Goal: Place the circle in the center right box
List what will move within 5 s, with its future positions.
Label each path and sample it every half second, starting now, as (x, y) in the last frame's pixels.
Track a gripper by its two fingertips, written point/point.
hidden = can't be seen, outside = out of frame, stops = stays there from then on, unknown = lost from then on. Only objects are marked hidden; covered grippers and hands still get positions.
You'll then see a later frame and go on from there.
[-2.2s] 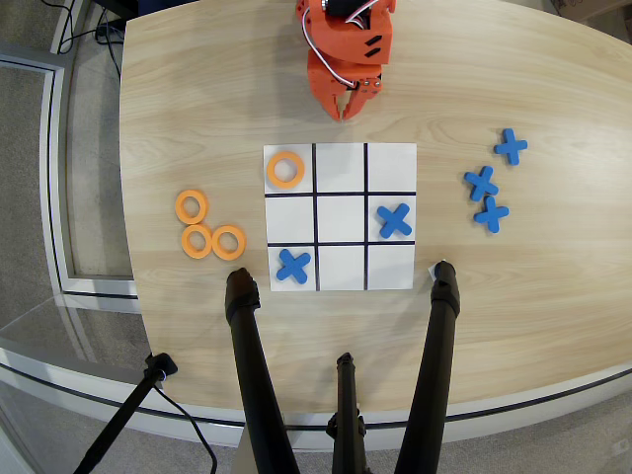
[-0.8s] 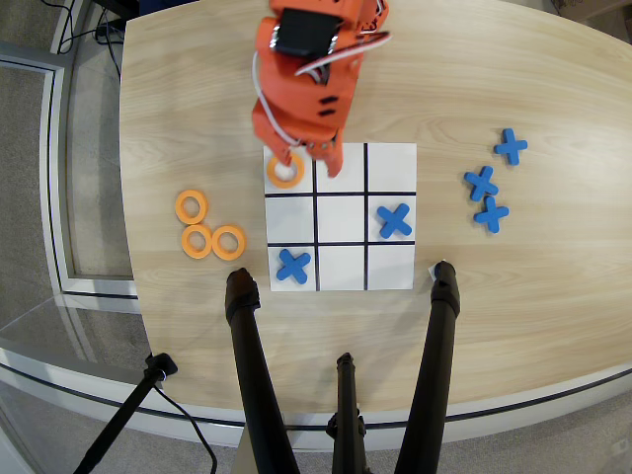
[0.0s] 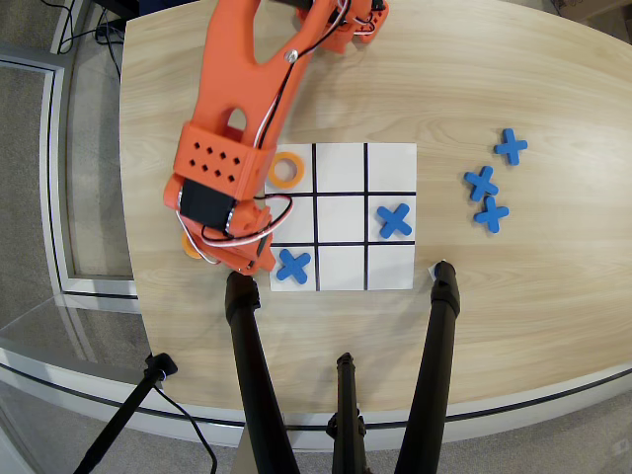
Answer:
gripper: (235, 247)/(260, 262) (232, 247)/(255, 261) (229, 242)/(251, 257) (232, 242)/(250, 255) (239, 242)/(241, 244) (252, 239)/(254, 241) (299, 251)/(302, 253) (312, 215)/(315, 217) (303, 214)/(306, 215) (302, 221)/(305, 223) (297, 228)/(306, 233)

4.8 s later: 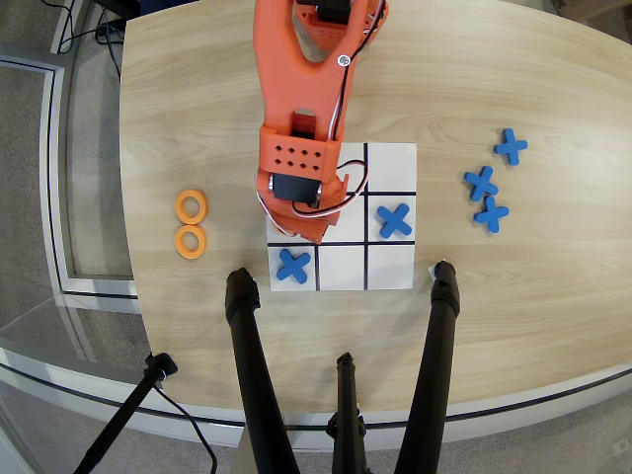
gripper: (300, 222)/(308, 225) (287, 240)/(301, 246) (323, 162)/(340, 166) (342, 124)/(357, 125) (345, 125)/(354, 125) (342, 115)/(342, 115) stops

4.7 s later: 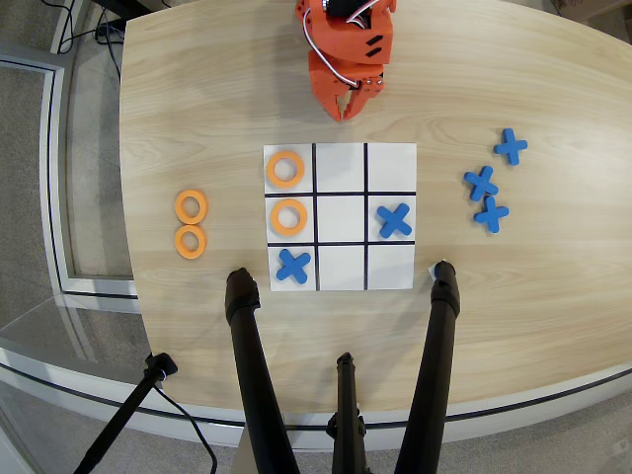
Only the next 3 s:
gripper: (339, 116)/(339, 116) (339, 116)/(339, 116) (339, 116)/(339, 116) (336, 115)/(336, 115) (245, 30)/(245, 30) stops

